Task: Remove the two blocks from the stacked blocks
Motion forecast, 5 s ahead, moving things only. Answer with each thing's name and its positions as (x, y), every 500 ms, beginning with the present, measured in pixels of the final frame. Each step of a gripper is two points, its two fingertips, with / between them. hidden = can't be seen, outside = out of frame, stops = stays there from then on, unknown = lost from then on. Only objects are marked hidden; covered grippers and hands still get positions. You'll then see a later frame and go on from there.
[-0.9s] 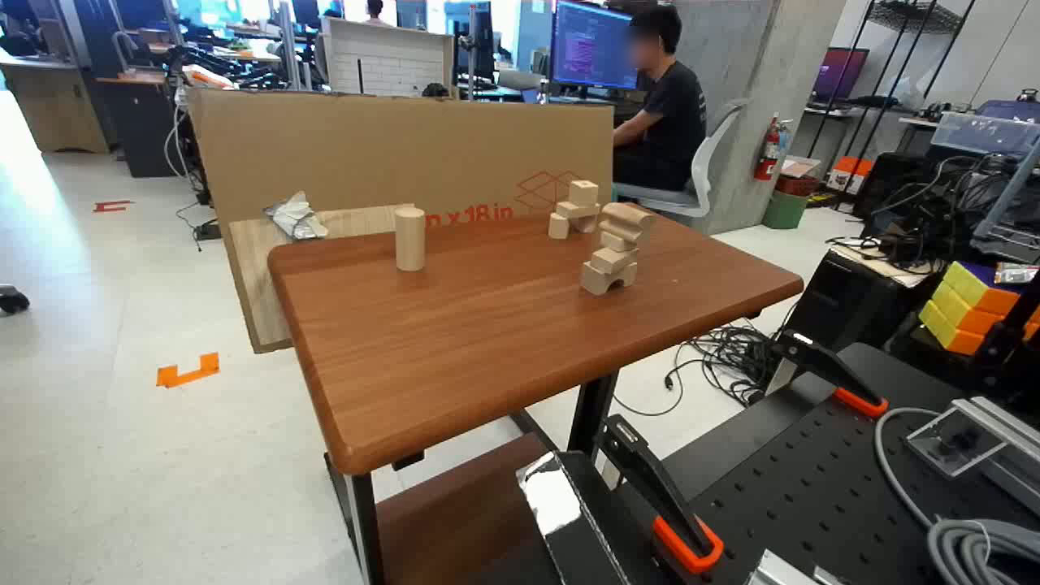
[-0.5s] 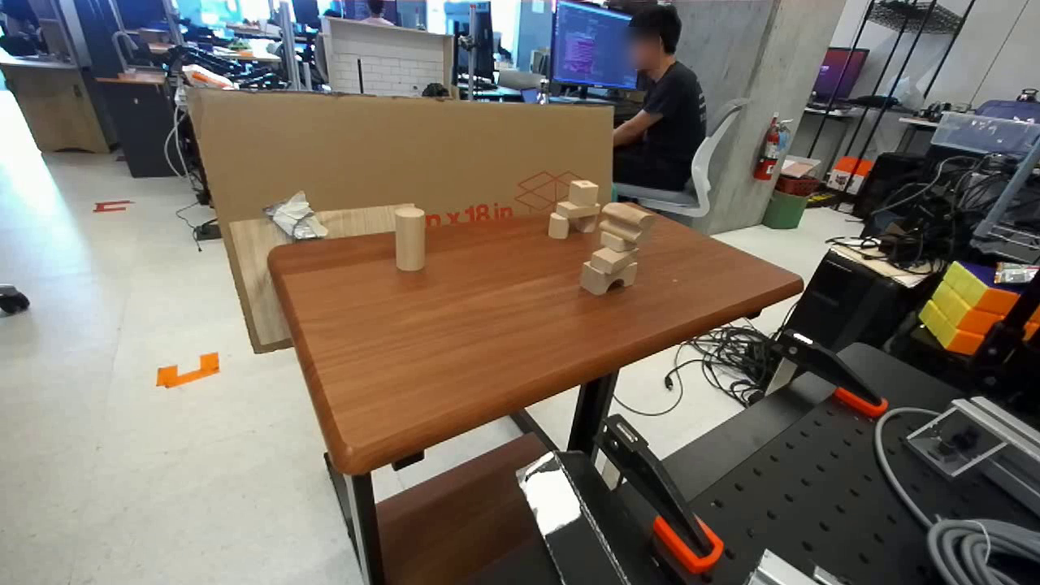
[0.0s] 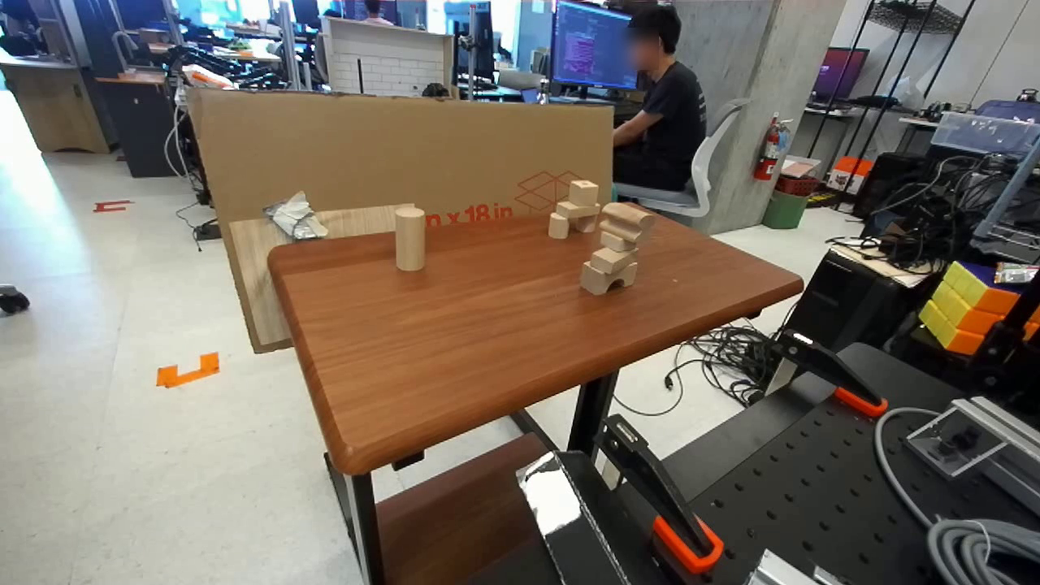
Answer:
rounded wooden block: (627, 215) (627, 215) (627, 215) (627, 215) (627, 215) (627, 215) (627, 215) (627, 207) (627, 199) (651, 162) (684, 170)
wooden arch block: (624, 228) (624, 228) (624, 228) (624, 228) (624, 228) (624, 228) (624, 228) (624, 220) (624, 210) (648, 175) (680, 183)
black robot gripper: outside outside (740, 34)/(796, 47) (692, 115)/(753, 124) (661, 149)/(722, 155) (641, 184)/(698, 183) (620, 220)/(674, 211) (620, 221)/(661, 211) (623, 217)/(650, 207) (649, 183)/(671, 176) (680, 190)/(702, 183)

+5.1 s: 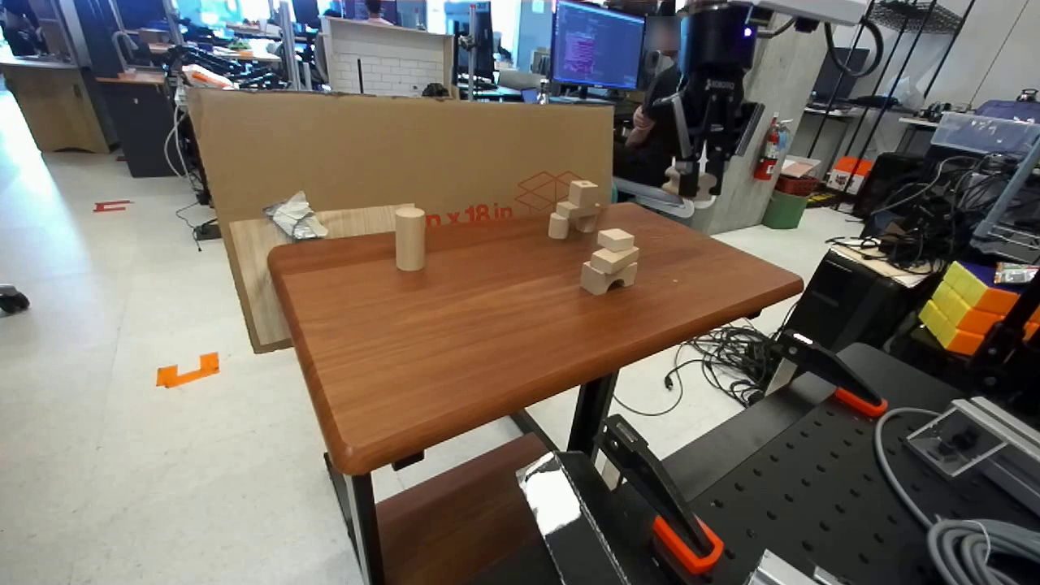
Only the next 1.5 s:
rounded wooden block: (692, 175) (680, 230) (674, 249) (672, 249)
wooden arch block: (689, 188) (677, 241) (671, 258) (669, 258)
black robot gripper: (687, 195)/(710, 188) (675, 247)/(698, 240) (673, 241)/(707, 233) (677, 205)/(728, 198)

